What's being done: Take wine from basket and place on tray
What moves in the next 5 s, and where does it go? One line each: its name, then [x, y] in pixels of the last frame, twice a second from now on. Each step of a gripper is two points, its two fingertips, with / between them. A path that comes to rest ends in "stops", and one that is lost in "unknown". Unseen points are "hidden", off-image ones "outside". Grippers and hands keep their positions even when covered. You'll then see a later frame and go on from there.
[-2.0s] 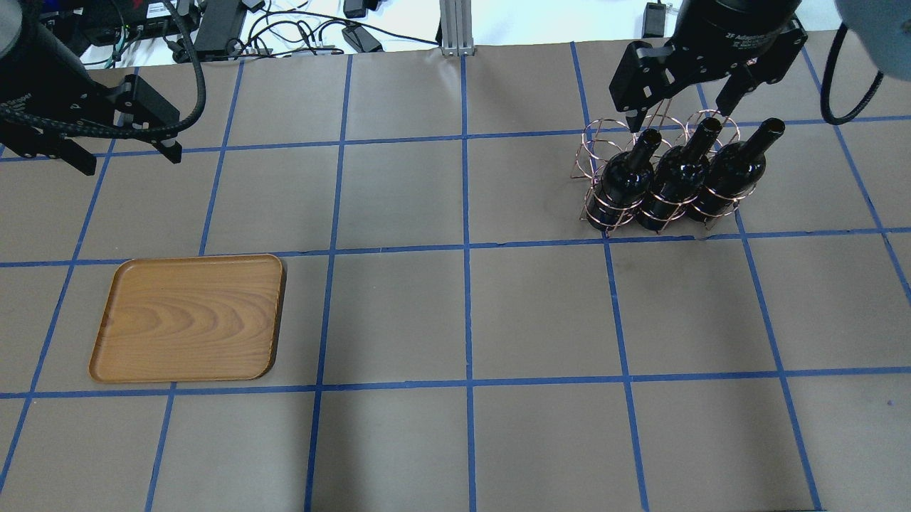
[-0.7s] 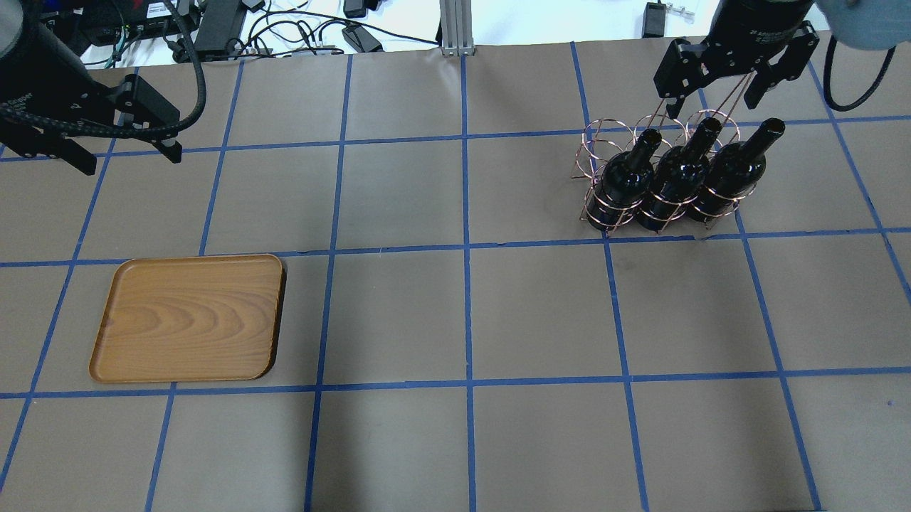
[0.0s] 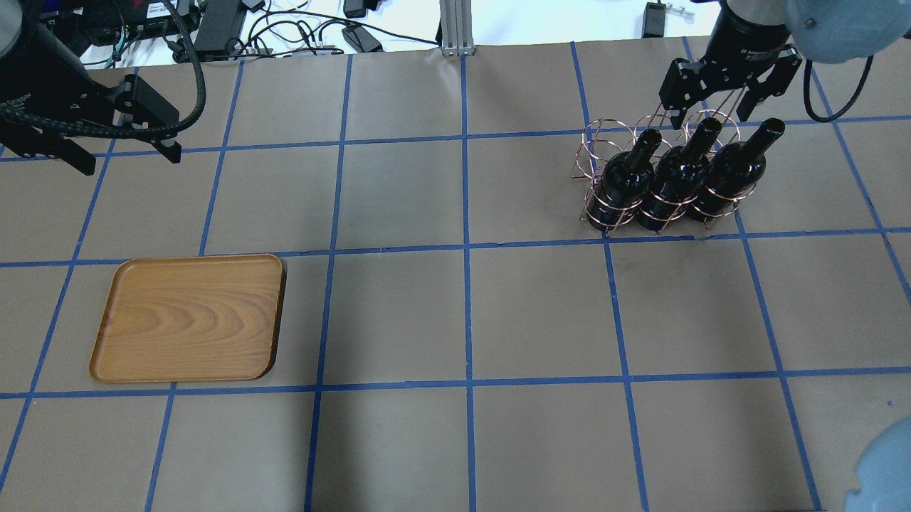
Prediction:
dark wine bottle: [678, 178] [678, 178] [678, 177] [692, 144] [711, 144] [610, 178] [473, 212] [450, 222] [427, 234] [427, 243] [428, 245]
robot's left gripper: [139, 154]/[210, 145] [138, 154]/[210, 145] [138, 154]/[210, 145] [138, 154]/[209, 146] [138, 155]/[209, 146] [138, 154]/[209, 145] [137, 154]/[209, 145] [139, 154]/[210, 145] [141, 154]/[211, 145] [141, 155]/[212, 145] [161, 154]/[231, 142]
robot's right gripper: [683, 118]/[745, 111] [683, 137]/[734, 132] [696, 139]/[718, 136] [713, 101]/[737, 98] [757, 70]/[788, 69] [622, 122]/[654, 125] [474, 160]/[499, 164] [440, 168]/[463, 172] [425, 191]/[447, 195] [426, 198]/[447, 202] [423, 180]/[466, 185]

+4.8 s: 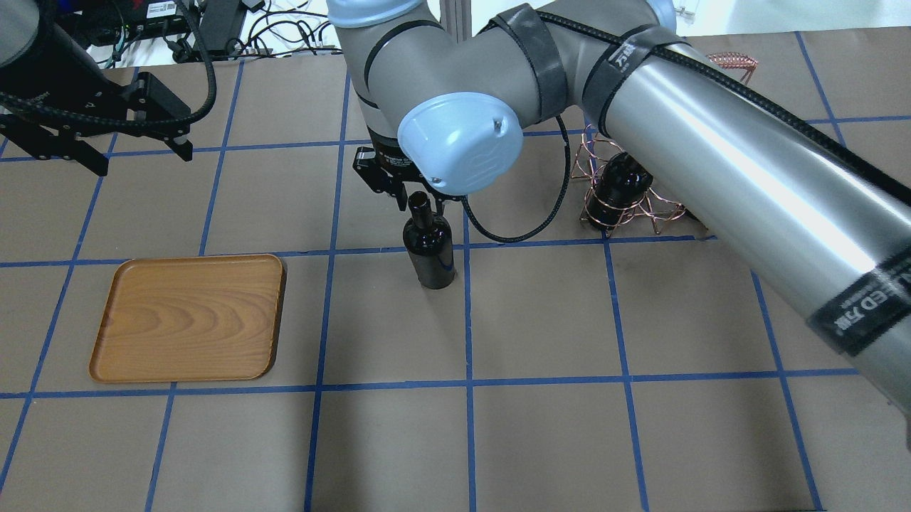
dark wine bottle: [428, 245] [428, 245] [428, 245] [428, 245] [428, 245] [428, 245] [428, 245] [396, 230] [298, 232] [188, 267] [149, 287]
robot's left gripper: [149, 155]/[219, 144] [187, 146]/[257, 132] [296, 143]/[364, 134] [384, 157]/[448, 153] [403, 184]/[463, 183] [411, 204]/[460, 203] [423, 201]/[451, 200] [407, 187]/[428, 185] [288, 178]/[312, 177] [151, 213]/[174, 212] [126, 234]/[148, 232]
robot's right gripper: [424, 194]/[452, 198] [461, 144]/[527, 148] [606, 123]/[684, 123] [625, 131]/[703, 129] stops

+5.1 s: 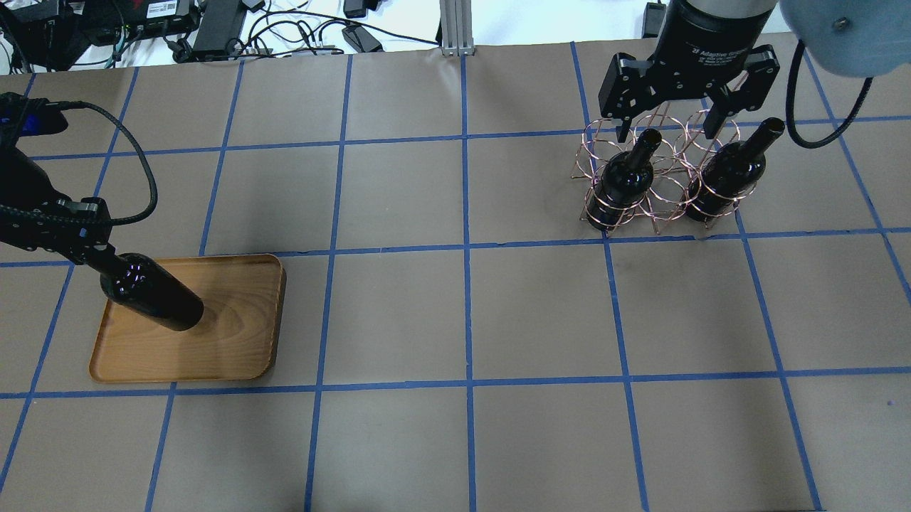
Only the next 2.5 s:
robot's left gripper: [127, 236]/[149, 235] [134, 246]/[155, 244] [110, 233]/[153, 232] [81, 175]/[152, 169] [185, 128]/[259, 114] [236, 122]/[307, 112]

